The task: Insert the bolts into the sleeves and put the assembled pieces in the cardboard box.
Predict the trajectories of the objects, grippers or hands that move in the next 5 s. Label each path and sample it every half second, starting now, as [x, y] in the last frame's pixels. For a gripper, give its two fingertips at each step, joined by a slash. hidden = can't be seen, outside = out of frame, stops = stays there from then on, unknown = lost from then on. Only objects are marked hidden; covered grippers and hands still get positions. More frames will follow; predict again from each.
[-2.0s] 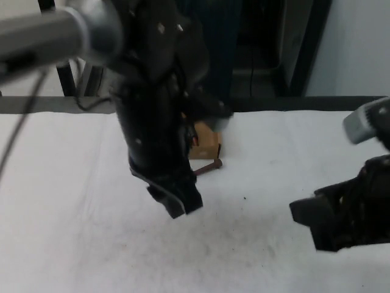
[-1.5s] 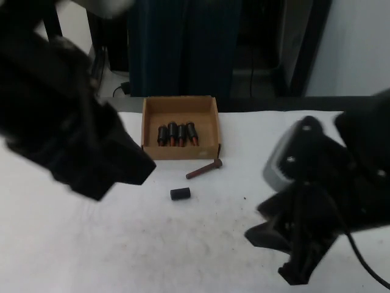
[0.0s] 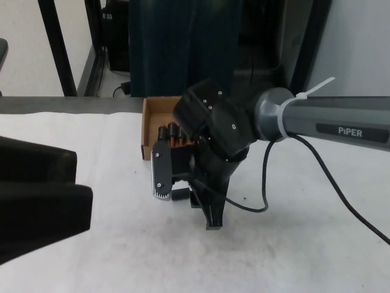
robot's left gripper: [65, 167]/[78, 205] [65, 163]/[78, 203] [63, 158]/[77, 199] [63, 158]/[77, 199] [51, 141]/[71, 177] [80, 114]/[107, 141] [146, 121]/[166, 135] [192, 158]/[206, 170] [198, 149]/[209, 163] [193, 144]/[205, 156] [207, 160]/[218, 174]
robot's right gripper: [198, 206]/[195, 183] [188, 191]/[186, 169] [184, 202]/[182, 180] [182, 199]/[181, 188] [186, 178]/[186, 166] [214, 113]/[224, 98] outside outside outside outside outside

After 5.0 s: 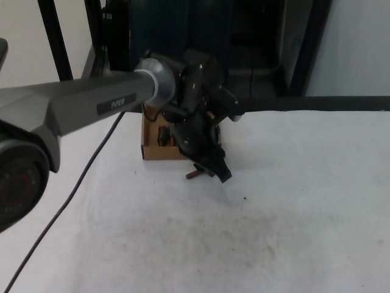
black cylindrical sleeve: hidden hidden hidden hidden hidden hidden [371, 39] [348, 75] [324, 128] [321, 167] [323, 183]
copper-coloured bolt: [205, 169] [205, 169] [205, 169] [205, 169] [211, 149] [222, 118] hidden [73, 168] [108, 234] [140, 277] [145, 278]
robot's left gripper: [207, 160]/[218, 174] [206, 156]/[216, 169] [206, 162]/[215, 173] [210, 166]/[213, 170] [216, 150]/[220, 153] [248, 66]/[253, 68] outside [45, 129]/[53, 133] [92, 187]/[100, 189] outside [123, 251]/[142, 258]
robot's right gripper: outside outside outside outside outside outside [374, 88]/[383, 84] [358, 47]/[358, 46] [323, 122]/[326, 117] [322, 163]/[325, 157] [326, 176]/[328, 169]

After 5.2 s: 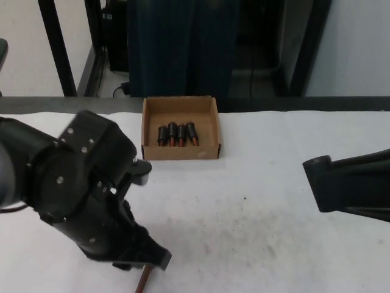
black cylindrical sleeve: [324, 184] [324, 184] [324, 184] [324, 184] [324, 184] [324, 182] [298, 193] [254, 215] [208, 202] [188, 203] [192, 185]
copper-coloured bolt: [145, 278] [145, 278] [145, 278] [145, 278] [145, 278] [151, 277] [149, 201] [138, 76] [148, 125] [173, 125] [194, 125]
robot's left gripper: [125, 251]/[144, 259] [125, 277]/[144, 286] [136, 265]/[155, 272] [140, 269]/[158, 276] [142, 275]/[158, 280] [156, 289]/[162, 291] [160, 193]/[167, 196] [133, 50]/[140, 53] [144, 104]/[150, 109] [169, 103]/[175, 112] [189, 106]/[199, 116]
robot's right gripper: [326, 176]/[328, 169] [326, 176]/[328, 169] [326, 177]/[328, 170] [326, 177]/[328, 170] [326, 177]/[328, 170] [326, 177]/[328, 170] [309, 212]/[314, 200] [254, 220]/[258, 207] [205, 207]/[209, 192] [185, 209]/[189, 192] [188, 192]/[191, 174]

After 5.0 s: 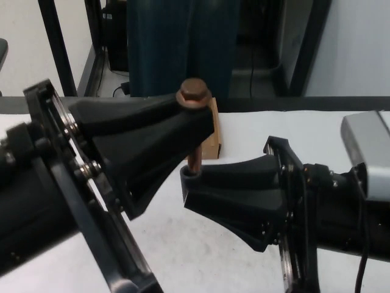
black cylindrical sleeve: [192, 185] [194, 184] [193, 187] [193, 188] [194, 191] [194, 192] [197, 178] [211, 126] [232, 43] [234, 27] [221, 65]
copper-coloured bolt: [194, 125] [183, 123] [185, 132] [189, 147] [192, 164] [194, 180] [198, 181] [211, 132] [232, 52] [234, 36] [222, 72]
robot's left gripper: [189, 106]/[199, 116] [180, 103]/[189, 112] [180, 113]/[189, 121] [182, 121]/[191, 129] [193, 155]/[202, 163] [194, 162]/[202, 171] [165, 124]/[213, 174] [53, 131]/[110, 150] [53, 216]/[105, 229] [88, 265]/[136, 280] [96, 287]/outside
robot's right gripper: [188, 192]/[191, 174] [190, 190]/[192, 171] [190, 191]/[192, 172] [190, 192]/[192, 172] [191, 193]/[192, 173] [190, 195]/[191, 175] [190, 191]/[192, 171] [221, 110]/[228, 100] [229, 39]/[243, 37] [217, 47]/[230, 47] [196, 91]/[207, 91]

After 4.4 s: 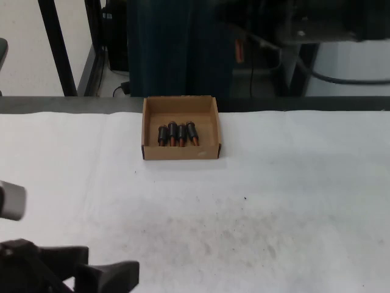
black cylindrical sleeve: [236, 20] [223, 58] [210, 96] [204, 116] [203, 125] [202, 130] stops
copper-coloured bolt: [237, 29] [224, 65] [211, 101] [205, 121] [204, 131] [203, 135] stops
robot's left gripper: [84, 259]/[132, 274] [96, 287]/outside [97, 286]/outside [101, 281]/outside [101, 281]/outside [101, 281]/outside [102, 283]/outside [115, 291]/outside [43, 185]/[73, 204] outside outside
robot's right gripper: [228, 32]/[241, 32] [198, 91]/[209, 91] [206, 111]/[216, 111] [203, 122]/[213, 122] [204, 121]/[214, 121] [198, 131]/[208, 131] [188, 126]/[211, 126] [155, 41]/[180, 52] outside outside outside

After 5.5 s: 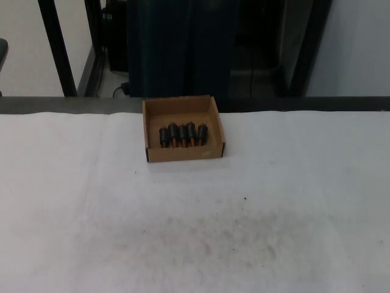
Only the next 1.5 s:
robot's left gripper: outside [30, 190]/[31, 191] outside [29, 182]/[30, 183]
robot's right gripper: outside [387, 171]/[387, 171] outside [359, 182]/[359, 182]

